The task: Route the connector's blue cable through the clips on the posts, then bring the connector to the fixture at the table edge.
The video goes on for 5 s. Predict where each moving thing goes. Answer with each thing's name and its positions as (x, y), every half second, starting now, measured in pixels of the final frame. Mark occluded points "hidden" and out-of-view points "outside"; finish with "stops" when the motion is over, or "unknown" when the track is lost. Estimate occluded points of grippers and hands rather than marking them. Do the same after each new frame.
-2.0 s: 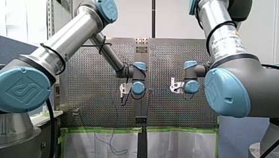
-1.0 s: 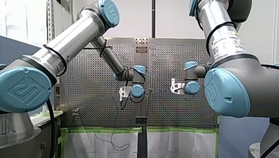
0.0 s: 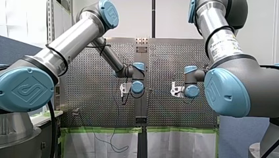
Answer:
robot's left gripper: (138, 88) (139, 92) (138, 89) (139, 89) (140, 90) (139, 92) (146, 93) (147, 91) (150, 91) (151, 92) (150, 88)

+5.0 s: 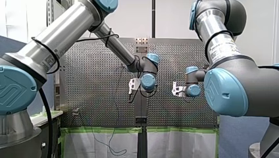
thin blue cable: (118, 110) (118, 110) (118, 110) (118, 110) (118, 110) (118, 110) (118, 109) (118, 106) (117, 104) (116, 102) (115, 101)
robot's left gripper: (150, 88) (146, 81) (143, 77) (137, 74) (133, 72) (126, 70) (120, 74) (118, 75) (115, 79) (115, 75) (116, 81)
robot's right gripper: (183, 92) (183, 92) (182, 93) (182, 93) (182, 93) (183, 88) (183, 77) (187, 66) (197, 59) (203, 62) (208, 66)

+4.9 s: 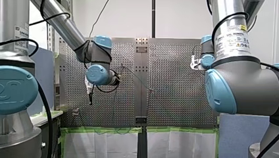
robot's left gripper: (116, 80) (116, 77) (120, 76) (120, 78) (119, 79) (118, 77) (118, 76) (118, 76) (119, 78) (118, 76) (118, 74)

